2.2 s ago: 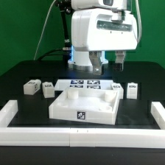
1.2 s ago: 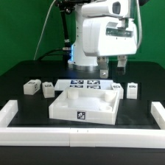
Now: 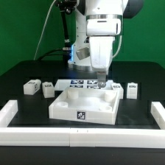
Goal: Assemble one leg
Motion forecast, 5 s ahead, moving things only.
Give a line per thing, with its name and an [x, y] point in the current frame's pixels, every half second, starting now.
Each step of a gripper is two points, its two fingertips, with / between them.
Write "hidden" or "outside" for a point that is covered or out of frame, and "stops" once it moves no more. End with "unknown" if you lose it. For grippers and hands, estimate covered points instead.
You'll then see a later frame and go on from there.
white square tabletop: [85, 105] [85, 105] [85, 105] [85, 105] [85, 106] [84, 106] [83, 106] [89, 109] [95, 112] [109, 115] [126, 118]
gripper: [102, 86]/[104, 82] [97, 87]/[100, 82] [99, 87]/[103, 82] [99, 95]/[103, 89] [95, 100]/[99, 95] [97, 98]/[97, 97] [97, 98]/[97, 97] [99, 99]/[99, 98] [101, 101]/[101, 100] [111, 103]/[111, 103] [125, 107]/[125, 106]

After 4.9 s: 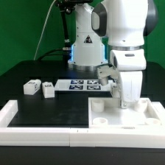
gripper: [124, 106]/[124, 106] [125, 108]/[125, 107] [126, 111]/[124, 104] [127, 113]/[123, 102] [126, 102]/[123, 93] [123, 94]/[122, 86] [118, 93]/[127, 86] [111, 90]/[132, 86] [115, 87]/[137, 86] [123, 86]/[146, 86] [124, 86]/[146, 86]

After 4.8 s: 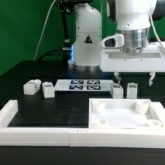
white table leg with tags: [132, 90] [132, 90] [132, 90] [132, 90] [132, 90] [132, 90] [132, 90] [134, 90] [135, 90] [136, 74] [137, 75]
white table leg with tags: [117, 90] [117, 90] [117, 90] [118, 90] [115, 90] [111, 90] [109, 90] stops
gripper: [124, 86]/[147, 86] [121, 85]/[143, 85] [123, 82]/[145, 82] [125, 85]/[147, 85] [127, 85]/[149, 85] [128, 86]/[150, 86] [125, 88]/[146, 88] [130, 88]/[141, 88] [131, 88]/[140, 88] [131, 74]/[141, 74] [133, 75]/[143, 74]

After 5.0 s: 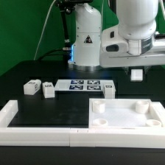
white table leg with tags: [137, 75] [140, 74] [143, 73] [145, 73] [145, 75] [150, 86] [148, 89] [150, 93] [152, 99] [154, 105] [154, 108]
gripper: [133, 75]/[143, 74] [132, 72]/[143, 71] [133, 74]/[144, 72] [139, 71]/[151, 69] [137, 72]/[149, 71] [142, 86]/[155, 84] [141, 86]/[155, 84] [143, 90]/[156, 89] [145, 98]/[158, 97] [146, 102]/[159, 100] [146, 106]/[159, 105]

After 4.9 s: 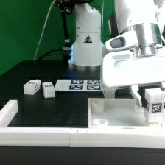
gripper: [146, 106]/[159, 105] [140, 107]/outside [138, 107]/outside [138, 99]/outside [137, 100]/outside [140, 100]/outside [140, 101]/outside [147, 100]/[161, 97] [146, 100]/[161, 99] [150, 98]/[162, 101] [145, 97]/outside

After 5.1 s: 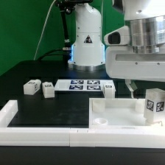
gripper: [142, 98]/outside [143, 100]/outside [141, 103]/outside [148, 102]/[161, 100] [148, 102]/[161, 101] [149, 102]/[163, 102] [150, 101]/[163, 103] [141, 102]/outside [142, 105]/outside [146, 105]/[162, 101] [148, 104]/[160, 102]

